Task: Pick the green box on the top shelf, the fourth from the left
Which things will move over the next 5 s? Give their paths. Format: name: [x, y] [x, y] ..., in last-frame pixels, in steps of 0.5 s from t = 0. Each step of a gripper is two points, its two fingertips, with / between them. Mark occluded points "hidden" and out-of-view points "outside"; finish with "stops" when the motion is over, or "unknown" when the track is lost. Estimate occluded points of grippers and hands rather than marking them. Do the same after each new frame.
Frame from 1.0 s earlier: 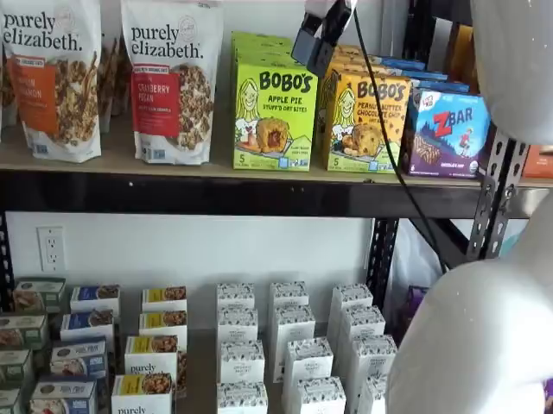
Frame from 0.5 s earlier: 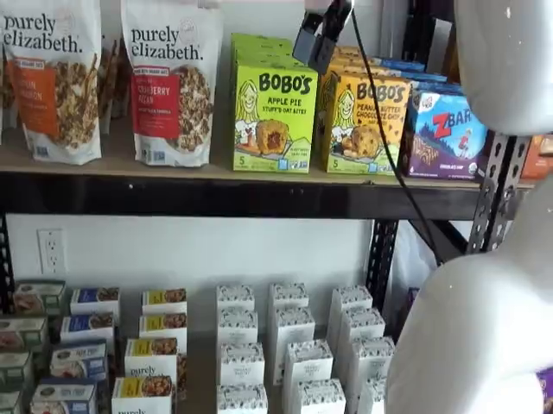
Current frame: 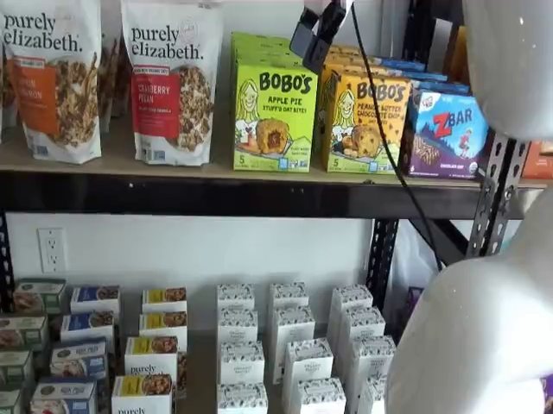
black two-finger gripper: [312, 69]/[297, 53] [304, 66]/[292, 47] [303, 69]/[292, 49] [308, 73]/[296, 53] [307, 80]/[296, 59] [305, 89]/[294, 65] [304, 95]/[293, 70] [303, 100]/[293, 75] [301, 102]/[292, 78] [299, 102]/[292, 80] [298, 102]/[293, 83]

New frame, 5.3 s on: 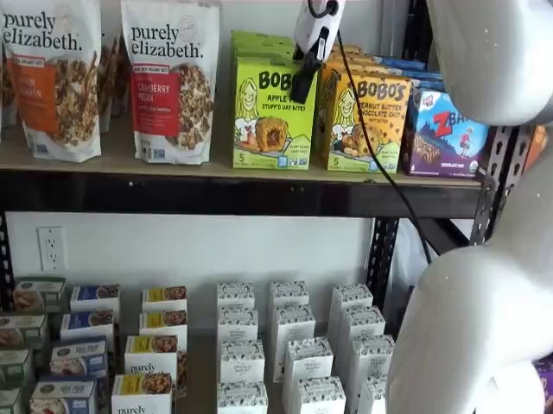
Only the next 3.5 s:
green Bobo's apple pie box: [274, 114] [275, 112] [276, 111] [280, 110] [286, 111] [297, 114] [308, 116] [316, 118]
black two-finger gripper: [297, 102]/[293, 85] [298, 101]/[294, 84] [300, 99]/[295, 82] [305, 97]/[299, 79] [310, 95]/[305, 78] [322, 98]/[316, 80] [334, 101]/[327, 82] [344, 103]/[336, 84]

